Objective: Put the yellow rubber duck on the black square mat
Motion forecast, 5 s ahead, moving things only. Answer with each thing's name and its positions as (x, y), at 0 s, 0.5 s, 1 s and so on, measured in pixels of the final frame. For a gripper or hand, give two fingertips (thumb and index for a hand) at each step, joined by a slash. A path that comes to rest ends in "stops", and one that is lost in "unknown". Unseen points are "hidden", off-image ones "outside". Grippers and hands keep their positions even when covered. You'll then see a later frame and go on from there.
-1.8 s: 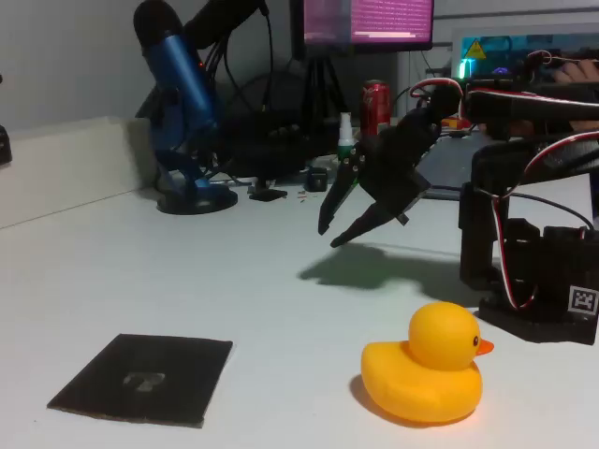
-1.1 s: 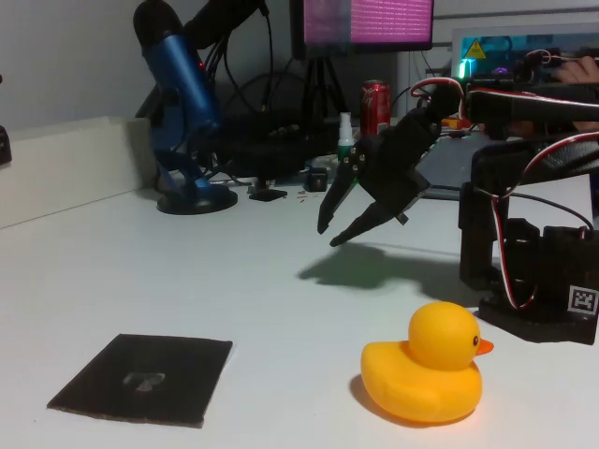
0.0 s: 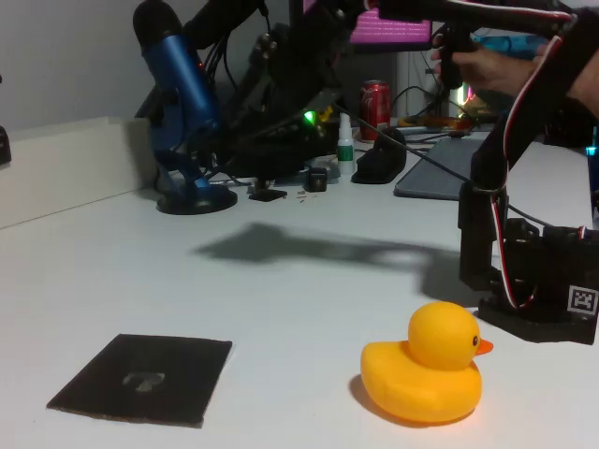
human hand on the left: (454, 57)/(435, 40) (445, 66)/(424, 53) (443, 70)/(423, 57) (457, 72)/(436, 59) (472, 74)/(448, 62) outside outside outside outside outside outside
human hand on the right: (552, 64)/(537, 52) (541, 90)/(532, 101) (559, 122)/(551, 140) (567, 130)/(554, 148) (569, 131)/(552, 150) outside outside outside outside outside outside
gripper: (233, 134)/(228, 128) (208, 152)/(203, 146) (206, 152)/(201, 146) (200, 154)/(195, 148) (184, 202)/(175, 196) (315, 236)/(304, 234) (415, 235)/(406, 237) (465, 262)/(459, 265) (465, 262)/(459, 265) (466, 261)/(423, 290) (460, 283)/(413, 319)

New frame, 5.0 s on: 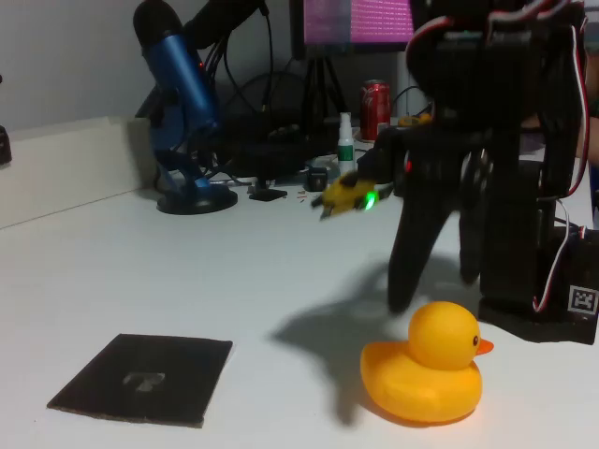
yellow rubber duck: (426, 367) (426, 367) (411, 364) (399, 361) stops
gripper: (460, 283)/(413, 319) (450, 319)/(401, 362) (419, 311)/(359, 347) (428, 315)/(371, 353) (423, 311)/(362, 347) (448, 270)/(394, 308) (427, 268)/(366, 304) (423, 312)/(365, 359) (434, 320)/(380, 371) (434, 320)/(380, 371) (439, 328)/(395, 374)

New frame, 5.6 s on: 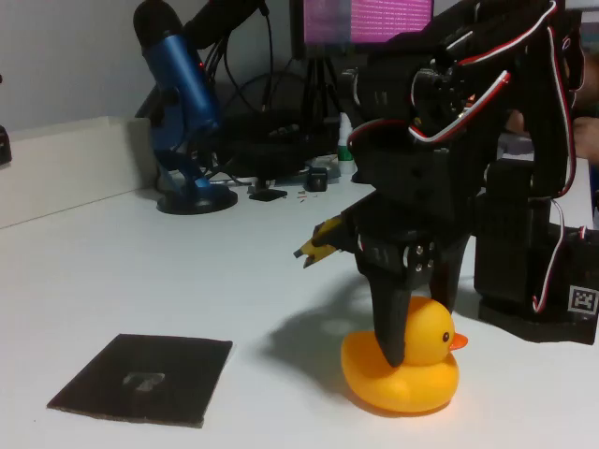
yellow rubber duck: (403, 358) (385, 355) (279, 296) (242, 297) (206, 298) (169, 299) (170, 314) (170, 328) (170, 337) stops
human hand on the right: (573, 129)/(556, 150) (573, 129)/(556, 150) (558, 139)/(548, 150) stops
gripper: (438, 332)/(411, 360) (416, 332)/(386, 357) (322, 289)/(279, 298) (248, 242)/(204, 239) (194, 282)/(149, 279) (196, 294)/(154, 293) (202, 318)/(160, 320) (206, 323)/(161, 327) (202, 310)/(103, 314) (245, 232)/(146, 236) (302, 151)/(205, 132)

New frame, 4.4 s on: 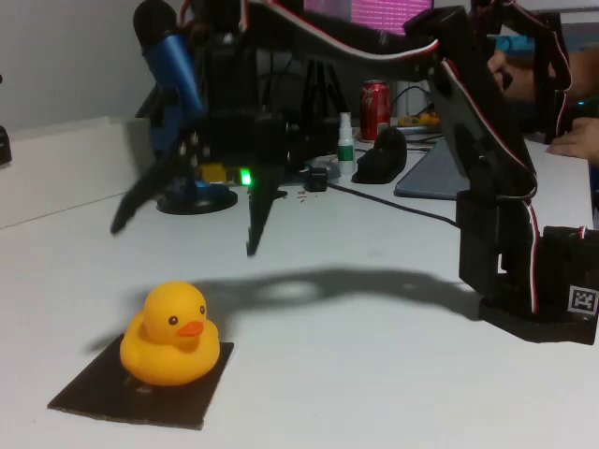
human hand on the left: (490, 65)/(477, 56) outside outside (495, 71)/(483, 63) (500, 99)/(482, 94) (517, 116)/(487, 115) (519, 122)/(487, 122) stops
gripper: (250, 253)/(153, 265) (279, 157)/(181, 138) (321, 125)/(281, 109) (329, 181)/(316, 173) (334, 225)/(327, 218) (347, 247)/(347, 246) (350, 265)/(350, 265) (351, 259)/(351, 259) (357, 250)/(357, 249) stops

